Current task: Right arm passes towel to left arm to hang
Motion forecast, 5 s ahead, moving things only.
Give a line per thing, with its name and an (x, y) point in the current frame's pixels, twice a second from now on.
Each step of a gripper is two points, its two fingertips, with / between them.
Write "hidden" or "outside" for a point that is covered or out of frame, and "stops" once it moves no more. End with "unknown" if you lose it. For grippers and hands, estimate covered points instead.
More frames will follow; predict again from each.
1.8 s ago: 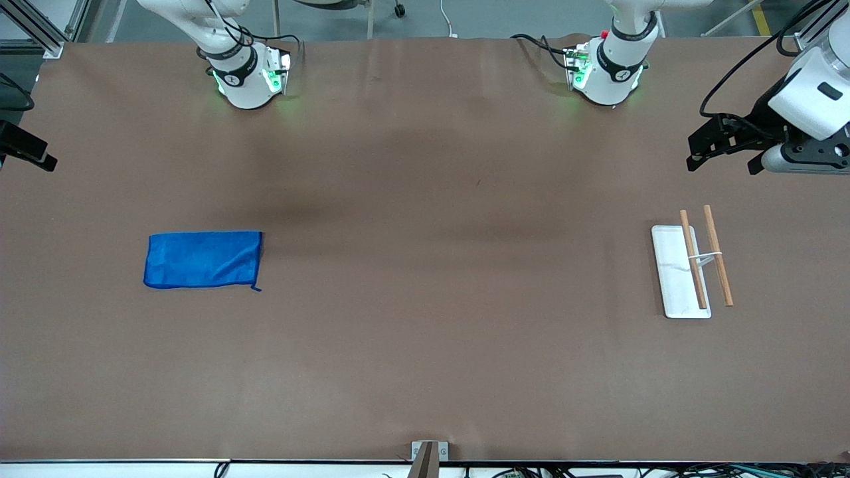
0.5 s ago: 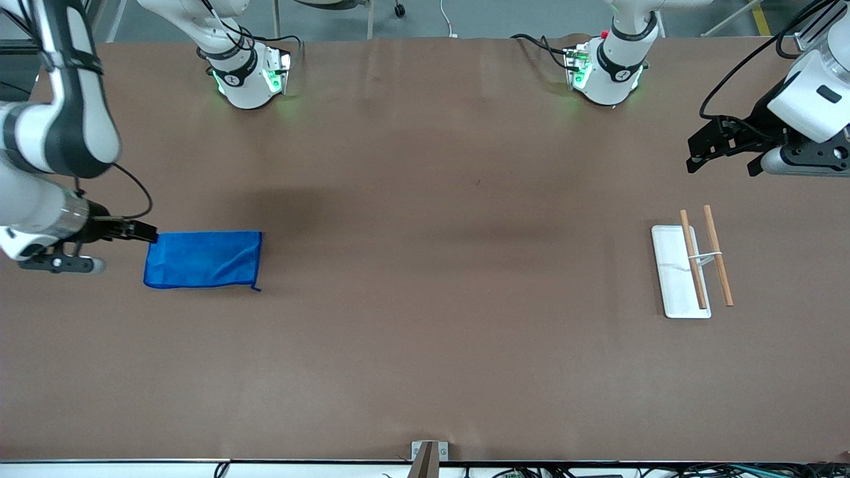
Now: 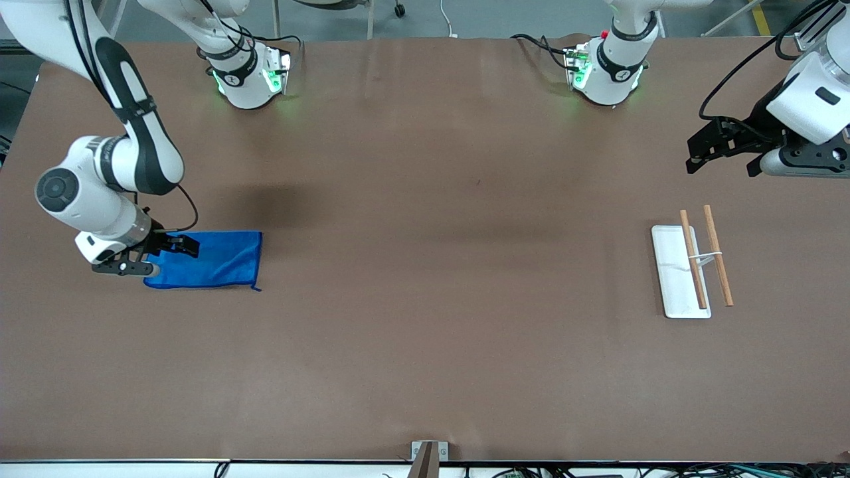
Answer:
blue towel: (203, 259) (203, 259) (203, 259) (207, 256) (211, 253) (219, 248) (273, 229) (326, 211) (374, 191) (405, 166) (436, 142)
robot's left gripper: (690, 169)/(746, 172) (688, 170)/(743, 173) (683, 175)/(738, 178) (673, 185)/(726, 188) (679, 185)/(733, 188) (689, 195)/(744, 196) (688, 197)/(743, 199) (656, 166)/(702, 172) (581, 137)/(609, 151) (519, 131)/(532, 143) (482, 131)/(489, 142)
robot's right gripper: (156, 254)/(192, 255) (169, 256)/(202, 258) (178, 254)/(207, 256) (186, 256)/(205, 257) (194, 257)/(197, 257) (184, 238)/(187, 238) (227, 226)/(229, 225) (302, 209)/(304, 209) (375, 176)/(376, 175) (424, 134)/(424, 134) (447, 117)/(447, 116)

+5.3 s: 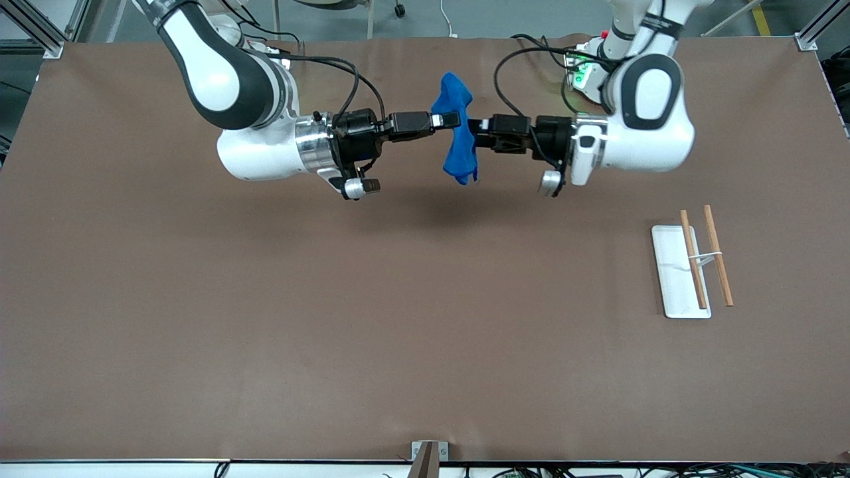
blue towel: (456, 127) (456, 130) (456, 130) (455, 132) (455, 137) (466, 152) (495, 191) (569, 225) (654, 239) (694, 245) (705, 248)
robot's left gripper: (464, 126)/(469, 140) (458, 129)/(458, 145) (467, 133)/(460, 153) (461, 134)/(456, 151) (459, 149)/(458, 150) (463, 159)/(463, 159) (493, 168)/(494, 169) (590, 196)/(591, 197) (688, 214)/(689, 215) (744, 221)/(746, 221) (781, 225)/(783, 226)
robot's right gripper: (461, 119)/(461, 118) (462, 120)/(462, 119) (462, 121)/(462, 120) (462, 121)/(462, 120) (462, 121)/(462, 120) (462, 124)/(461, 123) (424, 158)/(426, 151) (310, 214)/(330, 206) (181, 244)/(215, 241) (72, 228)/(118, 230) (10, 172)/(64, 179)

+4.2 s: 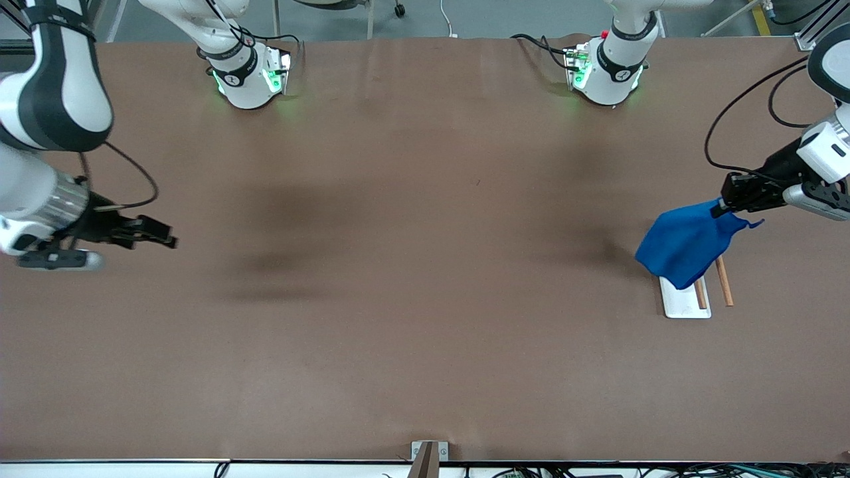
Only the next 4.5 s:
blue towel: (687, 243) (698, 246) (709, 249) (716, 251) (701, 253) (693, 254) stops
robot's left gripper: (713, 216)/(714, 216) (760, 221)/(762, 222) (785, 228)/(787, 229) (786, 225)/(802, 232) (783, 216)/(828, 230) (714, 205)/(761, 211) (718, 162)/(775, 168) (723, 148)/(783, 151) (717, 148)/(776, 151) (716, 148)/(775, 151)
robot's right gripper: (132, 246)/(171, 245) (50, 207)/(100, 210) (2, 150)/(57, 159) outside/(43, 149) outside/(41, 154) outside/(42, 155) outside/(42, 155) outside/(42, 156) outside/(43, 157) outside/(40, 168)

